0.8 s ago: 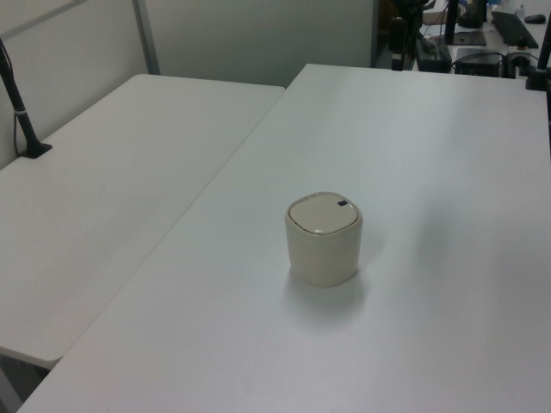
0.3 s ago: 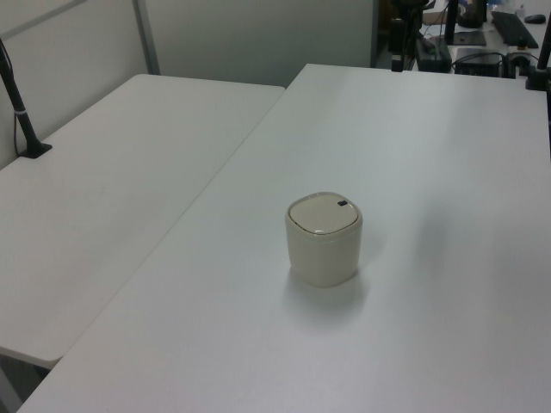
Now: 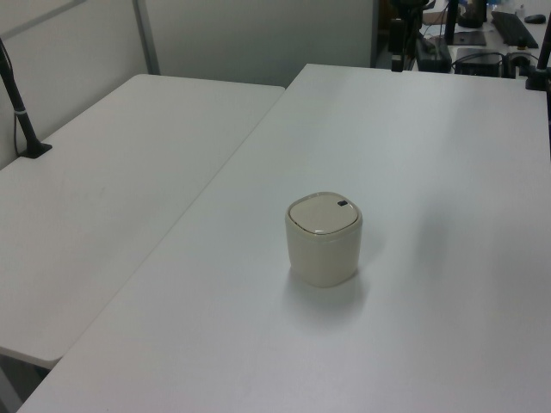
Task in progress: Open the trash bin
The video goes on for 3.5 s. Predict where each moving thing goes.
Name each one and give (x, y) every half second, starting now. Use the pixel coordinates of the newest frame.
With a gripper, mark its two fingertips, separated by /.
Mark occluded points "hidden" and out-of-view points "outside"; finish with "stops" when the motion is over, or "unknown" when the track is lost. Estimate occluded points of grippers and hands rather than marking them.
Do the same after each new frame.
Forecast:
gripper: (409, 56)/(397, 72) (407, 62)/(399, 73) (394, 97)/(394, 97) (366, 143)/(366, 143) (345, 197)/(345, 197) (338, 211)/(338, 211) (340, 173)/(340, 173) (382, 81)/(382, 90)

